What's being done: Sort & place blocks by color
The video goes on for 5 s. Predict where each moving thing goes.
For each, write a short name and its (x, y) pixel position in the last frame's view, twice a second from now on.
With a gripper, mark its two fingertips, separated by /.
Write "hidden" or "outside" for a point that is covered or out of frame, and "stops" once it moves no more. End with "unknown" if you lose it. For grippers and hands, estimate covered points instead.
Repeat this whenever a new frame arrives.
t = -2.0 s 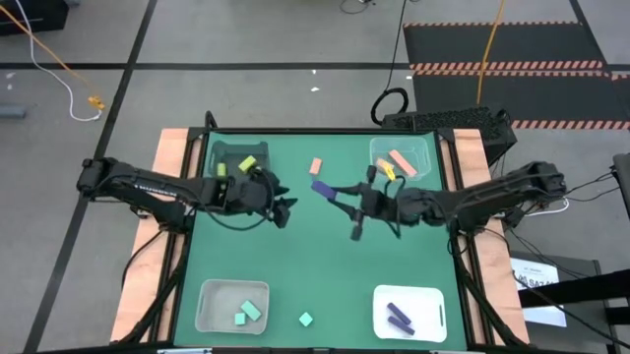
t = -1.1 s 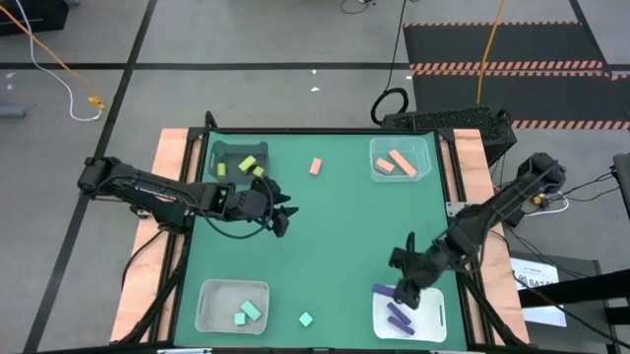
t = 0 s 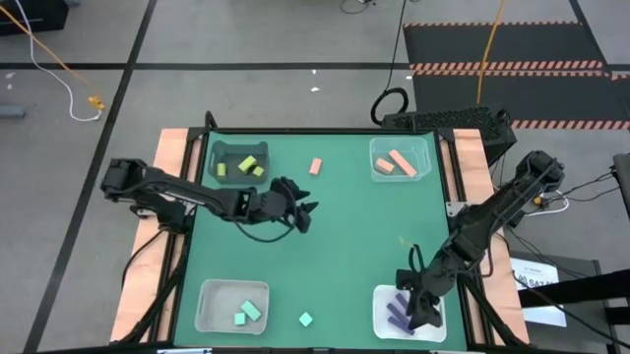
pink block: (316, 166) (316, 166) hidden hidden hidden hidden (326, 183) (319, 199) stops
robot's left gripper: (309, 193)/(317, 203) (304, 175)/(314, 179) (307, 171)/(317, 175) (306, 166)/(316, 171) (307, 167)/(316, 171) (316, 167)/(322, 171) (325, 194)/(330, 202) (314, 197)/(320, 205) (311, 198)/(318, 206) stops
robot's right gripper: (410, 330)/(409, 318) (394, 314)/(390, 300) (387, 298)/(383, 284) (388, 295)/(384, 281) (389, 294)/(385, 280) (381, 285)/(378, 270) (359, 245)/(362, 229) (363, 222)/(364, 210) (341, 212)/(344, 199) (313, 205)/(318, 193) (313, 193)/(313, 191)

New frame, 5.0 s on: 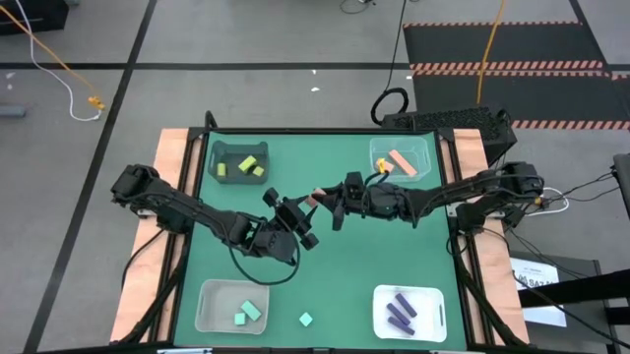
mint green cube: (306, 319) (306, 319) (306, 319) (306, 319) (306, 319) (306, 319) (306, 319) (306, 319) (306, 319) (308, 315) (309, 289)
robot's left gripper: (308, 196)/(317, 205) (308, 202)/(316, 211) (312, 211)/(319, 220) (312, 220)/(319, 229) (305, 240)/(311, 248) (307, 258)/(310, 267) (302, 286)/(299, 299) (304, 305)/(297, 324) (308, 308)/(300, 326) (311, 314)/(308, 322) (315, 290)/(313, 301)
robot's right gripper: (313, 193)/(313, 191) (331, 165)/(332, 163) (351, 159)/(352, 157) (384, 153)/(386, 152) (395, 144)/(399, 142) (388, 158)/(398, 152) (368, 178)/(379, 170) (364, 181)/(374, 172) stops

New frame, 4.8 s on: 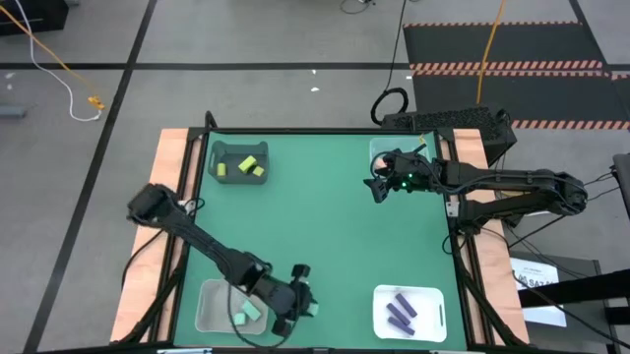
mint green cube: (312, 309) (304, 260) (301, 213) (293, 207) (269, 245) hidden hidden (222, 294) stops
robot's left gripper: (316, 306)/(313, 315) (305, 256)/(305, 268) (300, 210)/(303, 221) (302, 184)/(306, 194) (278, 233)/(281, 240) (243, 281)/(247, 288) (237, 293)/(242, 304) (242, 289)/(245, 307) (265, 225)/(265, 246) (258, 192)/(260, 214) (250, 184)/(254, 203)

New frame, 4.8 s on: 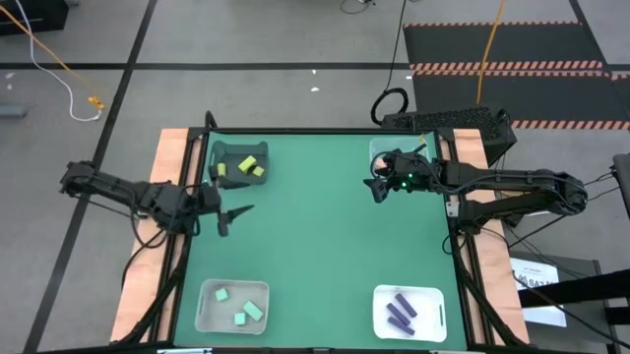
robot's right gripper: (364, 181)/(374, 172) (364, 181)/(374, 172) (364, 181)/(374, 172) (364, 181)/(374, 172) (364, 181)/(374, 172) (367, 176)/(375, 165) (388, 175)/(393, 160) (396, 177)/(400, 162) (402, 182)/(404, 165) (407, 184)/(407, 166) (409, 172)/(413, 156)

